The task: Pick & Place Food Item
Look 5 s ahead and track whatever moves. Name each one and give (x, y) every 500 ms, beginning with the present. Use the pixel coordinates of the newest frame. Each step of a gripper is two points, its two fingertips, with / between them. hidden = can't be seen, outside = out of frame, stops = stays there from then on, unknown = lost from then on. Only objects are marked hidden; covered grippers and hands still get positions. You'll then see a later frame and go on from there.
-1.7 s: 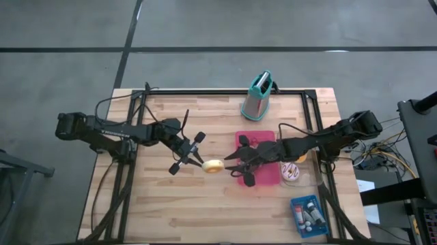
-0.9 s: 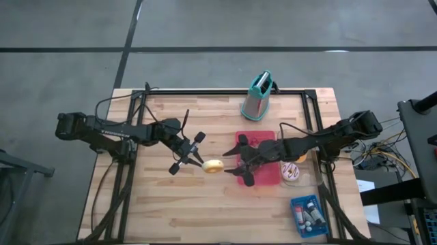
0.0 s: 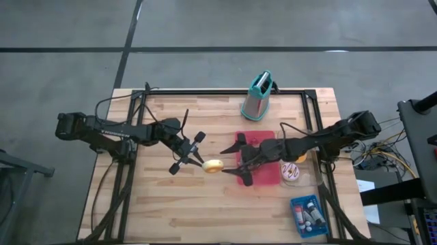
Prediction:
robot's right gripper: (222, 170)/(220, 154) (207, 174)/(206, 157) (208, 176)/(207, 159) (208, 172)/(208, 156) (208, 170)/(208, 159) (208, 167)/(208, 163) stops

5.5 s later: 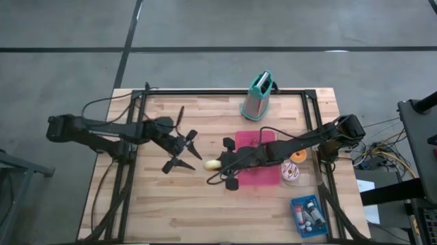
white glazed donut: (214, 165) (214, 165) (246, 150) (274, 143) (289, 149) (291, 154) (291, 156) (291, 157) stops
robot's left gripper: (202, 160)/(196, 170) (185, 157)/(178, 167) (184, 159)/(177, 168) (184, 159)/(177, 169) (184, 159)/(177, 169) (184, 159)/(177, 169) (184, 159)/(177, 169) (184, 159)/(177, 169) (184, 159)/(177, 169) (184, 159)/(177, 169) (188, 151)/(181, 163)
robot's right gripper: (210, 168)/(210, 164) (210, 168)/(210, 164) (232, 161)/(233, 159) (282, 136)/(284, 135) (295, 143)/(298, 143) (294, 155)/(297, 154) (292, 155)/(299, 154) (290, 156)/(301, 154) (287, 156)/(297, 155) (271, 131)/(279, 126) (233, 164)/(232, 151)

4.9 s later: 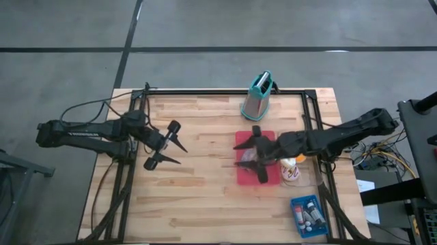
robot's left gripper: (188, 153)/(181, 164) (188, 151)/(181, 162) (191, 149)/(186, 159) (197, 145)/(197, 146) (195, 148)/(195, 148) (180, 146)/(180, 146) (181, 144)/(181, 144) (181, 143)/(181, 143) (180, 141)/(180, 141) (175, 129)/(176, 129) (175, 136)/(175, 136)
robot's right gripper: (235, 161)/(235, 148) (233, 149)/(236, 137) (232, 149)/(235, 137) (230, 148)/(231, 142) (228, 147)/(228, 147) (243, 161)/(243, 161) (262, 152)/(262, 152) (273, 144)/(273, 144) (274, 139)/(274, 139) (278, 138)/(278, 138) (280, 141)/(280, 141)

